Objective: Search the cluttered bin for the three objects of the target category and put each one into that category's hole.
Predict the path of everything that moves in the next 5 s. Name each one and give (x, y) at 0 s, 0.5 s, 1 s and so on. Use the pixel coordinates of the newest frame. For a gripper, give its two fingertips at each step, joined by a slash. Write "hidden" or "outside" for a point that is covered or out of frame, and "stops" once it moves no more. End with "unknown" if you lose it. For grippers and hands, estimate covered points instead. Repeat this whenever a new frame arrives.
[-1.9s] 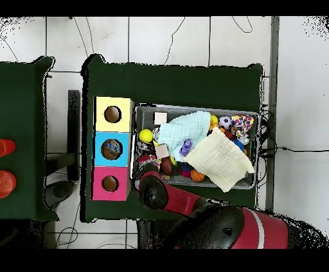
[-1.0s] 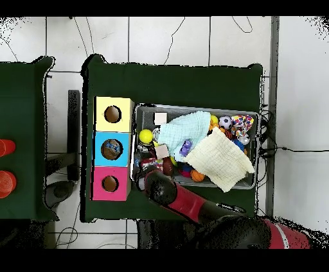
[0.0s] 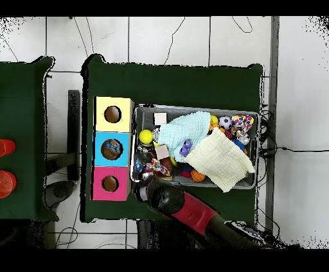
polka-dot cloth: (157, 168) (161, 183) (175, 192) (200, 188) (214, 183) (217, 180) (217, 179) (216, 179) (213, 180) hidden hidden
gripper: (144, 181)/(144, 181) (144, 194)/(144, 194) (166, 207)/(166, 207) (192, 203)/(192, 203) (200, 193)/(200, 193) (203, 190)/(203, 190) (200, 187)/(204, 196) (201, 186)/(206, 195) (200, 183)/(204, 193) (202, 177)/(206, 186) (200, 171)/(205, 181)

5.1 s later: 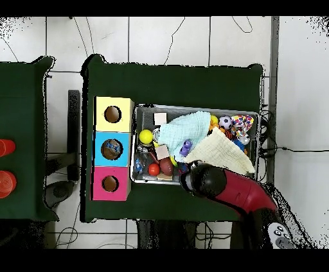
gripper: (198, 170)/(202, 179) (178, 161)/(182, 170) (167, 155)/(171, 164) (169, 157)/(175, 165) (167, 166)/(173, 173) (165, 174)/(172, 181) (165, 177)/(173, 183) (163, 177)/(171, 183) (162, 176)/(170, 182) (161, 175)/(168, 181) (147, 170)/(155, 176)

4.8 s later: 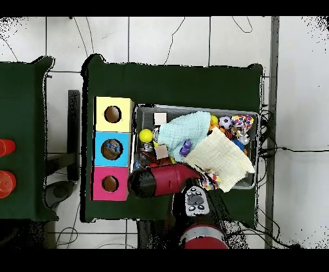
blue toy in clear plastic bag: (140, 166) hidden hidden hidden (140, 155) (140, 157) (139, 158) (140, 158) (140, 157) (141, 157) hidden
yellow ball: (146, 136) (146, 135) (145, 134) (145, 134) (145, 134) (145, 134) (145, 134) (145, 134) (145, 134) (147, 128) (147, 122)
gripper: (155, 172)/(163, 178) (148, 169)/(155, 175) (148, 167)/(155, 173) (146, 166)/(153, 172) (143, 163)/(150, 170) (140, 164)/(148, 171) (137, 166)/(144, 173) (137, 166)/(144, 173) (137, 166)/(144, 173) (146, 159)/(152, 167) (158, 149)/(163, 157)

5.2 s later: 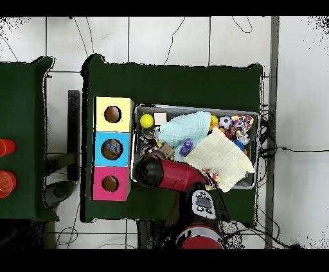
gripper: (160, 150)/(165, 159) (163, 151)/(168, 160) (160, 150)/(165, 158) (155, 149)/(159, 157) (156, 149)/(160, 157) (157, 150)/(161, 158) (153, 153)/(157, 161) (153, 153)/(156, 162) (148, 153)/(151, 161) (145, 151)/(146, 160) (145, 151)/(145, 160)

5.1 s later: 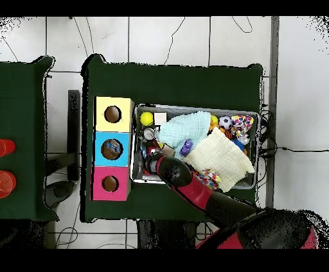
blue toy in clear plastic bag: (145, 152) (144, 152) (142, 153) (141, 158) (139, 162) (138, 168) (135, 174) (134, 176) (134, 181) (132, 187) (127, 188)
gripper: (145, 151)/(144, 160) (143, 151)/(143, 160) (140, 154)/(139, 164) (139, 157)/(138, 167) (137, 163)/(136, 172) (135, 168)/(135, 178) (131, 175)/(131, 185) (130, 175)/(131, 185) (129, 180)/(130, 191) (129, 188)/(131, 199) (124, 190)/(125, 201)

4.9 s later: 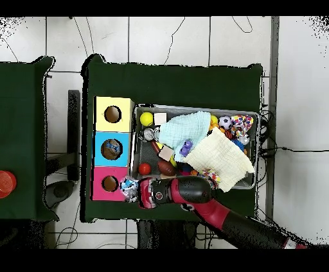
blue toy in clear plastic bag: (130, 188) (119, 189) (116, 188) (117, 186) (118, 186) (121, 182) (127, 173) (123, 172) (120, 171) stops
gripper: (125, 190)/(127, 201) (116, 190)/(118, 201) (113, 190)/(115, 200) (116, 188)/(118, 198) (117, 187)/(119, 198) (119, 183)/(119, 194) (124, 173)/(123, 184) (121, 171)/(120, 182) (117, 171)/(116, 182) stops

